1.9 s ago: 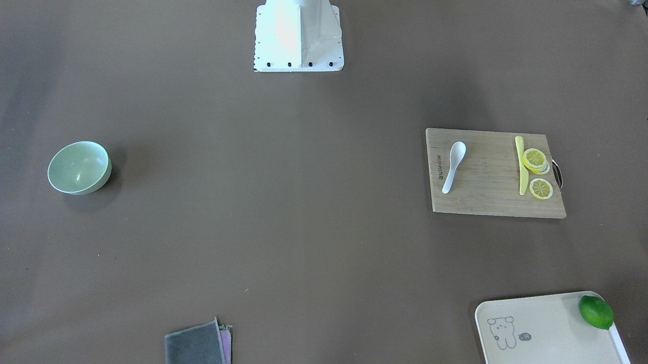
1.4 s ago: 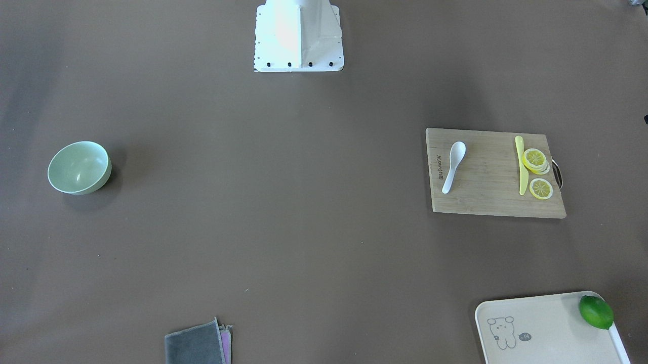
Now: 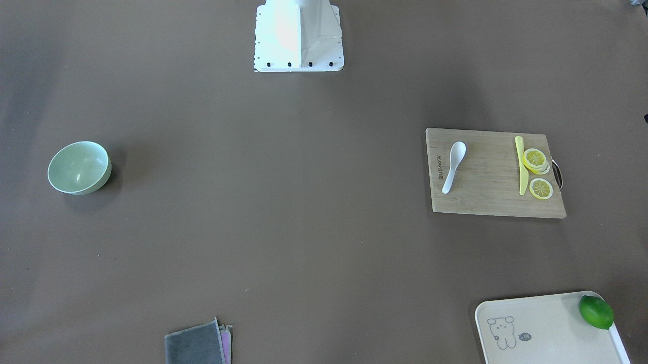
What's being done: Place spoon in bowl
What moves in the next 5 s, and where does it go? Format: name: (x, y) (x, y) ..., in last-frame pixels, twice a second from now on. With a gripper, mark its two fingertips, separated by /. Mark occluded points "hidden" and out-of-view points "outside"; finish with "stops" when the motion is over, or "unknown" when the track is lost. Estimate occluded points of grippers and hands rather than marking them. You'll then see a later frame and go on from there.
light green bowl: (79, 168) (79, 168) (79, 168) (79, 168) (79, 168) (79, 168) (79, 168) (111, 165) (174, 160) (223, 154) (262, 148)
white spoon: (455, 166) (455, 166) (455, 166) (455, 166) (455, 166) (455, 166) (455, 166) (455, 166) (455, 166) (444, 166) (428, 166)
robot's left gripper: outside outside outside/(625, 131) (591, 158)/(555, 150) (542, 173)/(507, 166) (536, 175)/(500, 168) (535, 175)/(499, 169) (523, 176)/(488, 170) (478, 173)/(449, 167) (456, 172)/(438, 168) (448, 172)/(445, 171)
robot's right gripper: outside outside outside outside (29, 160)/outside (54, 167)/(23, 177) (61, 170)/(40, 178) (58, 172)/(56, 173) (129, 167)/(127, 167) (221, 153)/(219, 153) (259, 140)/(257, 140)

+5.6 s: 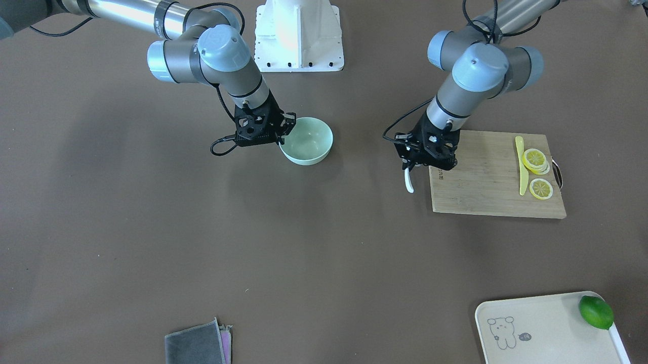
white spoon: (409, 167) (343, 140) (320, 136) (307, 134) stops
robot's left gripper: (408, 170)/(405, 169) (341, 144)/(339, 143) (304, 125)/(301, 124) (326, 141)/(294, 128) (407, 172)/(372, 157) (550, 180)/(511, 165) outside/(627, 123) outside/(642, 116) stops
robot's right gripper: (283, 143)/(281, 143) (276, 150)/(259, 152) (214, 150)/(179, 154) (195, 152)/(160, 155) (139, 162)/(101, 165) (5, 162)/outside outside outside outside outside outside

